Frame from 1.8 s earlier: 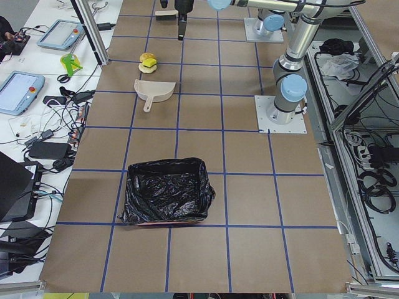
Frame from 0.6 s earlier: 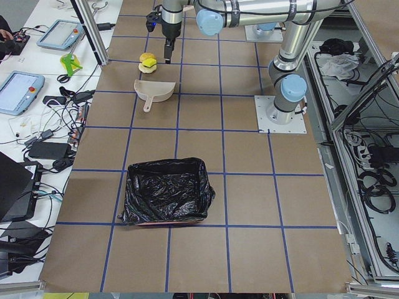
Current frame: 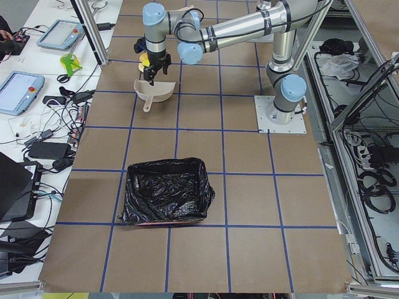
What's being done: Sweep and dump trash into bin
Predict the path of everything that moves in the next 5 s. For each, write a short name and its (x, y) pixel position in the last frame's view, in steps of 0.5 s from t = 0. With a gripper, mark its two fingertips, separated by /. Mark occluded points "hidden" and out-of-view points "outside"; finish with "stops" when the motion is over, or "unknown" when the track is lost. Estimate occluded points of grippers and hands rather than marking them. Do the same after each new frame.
hand brush with black bristles: (171, 13) (171, 13) (171, 13) (170, 12) (170, 11) (168, 11) (162, 12) (162, 23) hidden hidden hidden
robot's left gripper: (151, 88)/(165, 79) (141, 97)/(158, 93) (139, 101)/(155, 100) (140, 106)/(155, 105) (142, 106)/(155, 106) (146, 107)/(152, 107) (147, 106)/(153, 106) stops
robot's right gripper: outside (184, 5)/outside (184, 11)/(182, 4) (185, 14)/(183, 9) (185, 14)/(184, 11) (182, 10)/(182, 8) (176, 15)/(176, 13) (176, 30)/(176, 28) (174, 41)/(174, 39) (172, 50)/(172, 48) (171, 58)/(172, 56)

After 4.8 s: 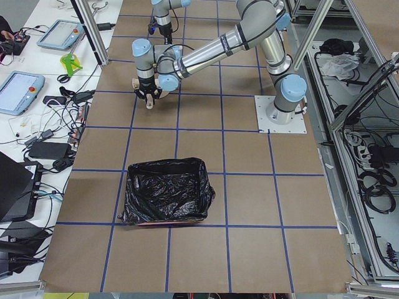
beige dustpan: (152, 88) (152, 88) (152, 88) (151, 87) (151, 84) (148, 86) (139, 95) (131, 105) (133, 133) (143, 150) (159, 176)
hand brush with black bristles: hidden hidden hidden hidden hidden hidden hidden (164, 5) (167, 9) (168, 11) (169, 13)
yellow sponge piece: hidden hidden hidden hidden hidden (151, 84) (140, 96) (129, 108) (130, 135) (141, 151) (156, 174)
orange potato-shaped item: hidden hidden hidden hidden hidden hidden hidden hidden (132, 128) (142, 143) (158, 165)
pale yellow curved food scrap: hidden hidden hidden hidden hidden hidden hidden (122, 110) (126, 138) (134, 154) (146, 176)
robot's left gripper: (148, 104)/(154, 104) (148, 103)/(154, 103) (148, 103)/(154, 103) (147, 103)/(154, 103) (147, 102)/(153, 102) (147, 100)/(153, 99) (146, 109)/(152, 108) (143, 125)/(149, 122) (148, 156)/(156, 153) (158, 183)/(166, 179) (170, 214)/(179, 212)
robot's right gripper: (171, 54)/(172, 52) (171, 65)/(172, 63) (174, 76)/(175, 74) (176, 81)/(178, 79) (175, 72)/(176, 70) (173, 46)/(174, 44) (173, 17)/(173, 15) (177, 8)/(178, 6) (181, 11)/(181, 9) (182, 15)/(182, 13) (183, 14)/(183, 13)

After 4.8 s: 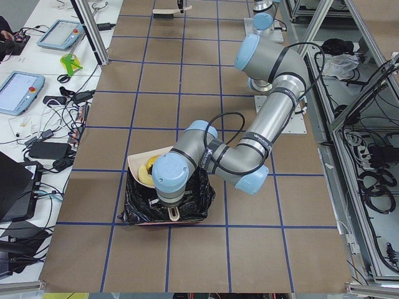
beige dustpan: (156, 173) (164, 183) (171, 193) (172, 196) (168, 193) (168, 191) (170, 191) (168, 174) (161, 146) (153, 114) (148, 92)
yellow sponge piece: (155, 172) (158, 177) (161, 182) (160, 182) (157, 176) hidden hidden hidden (150, 184) stops
orange potato-shaped item: (155, 163) (162, 169) (169, 176) (172, 179) stops
pale yellow curved food scrap: (146, 176) hidden hidden hidden hidden hidden hidden hidden (149, 188) stops
robot's left gripper: (166, 203)/(175, 201) (172, 233)/(182, 232) (157, 230)/(167, 230) (145, 216)/(155, 216) (140, 209)/(150, 209) (142, 205)/(152, 205) (147, 204)/(157, 204) (143, 195)/(153, 196) (138, 162)/(147, 163) (133, 122)/(140, 122) (140, 109)/(147, 109)
robot's right gripper: (182, 15)/(182, 13) (183, 14)/(183, 12) (183, 15)/(184, 13) (182, 13)/(183, 7) outside outside outside outside outside outside outside

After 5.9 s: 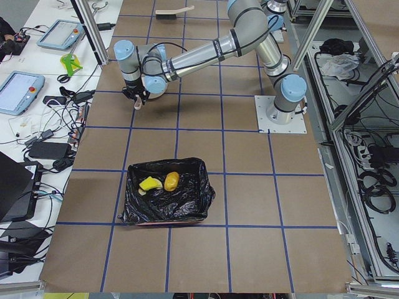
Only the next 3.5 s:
robot's left gripper: (138, 103)/(144, 104) (140, 105)/(146, 106) (140, 105)/(149, 105) (140, 85)/(154, 84) (153, 58)/(167, 52) (171, 46)/(180, 35) (190, 47)/(195, 35) (189, 47)/(193, 35)

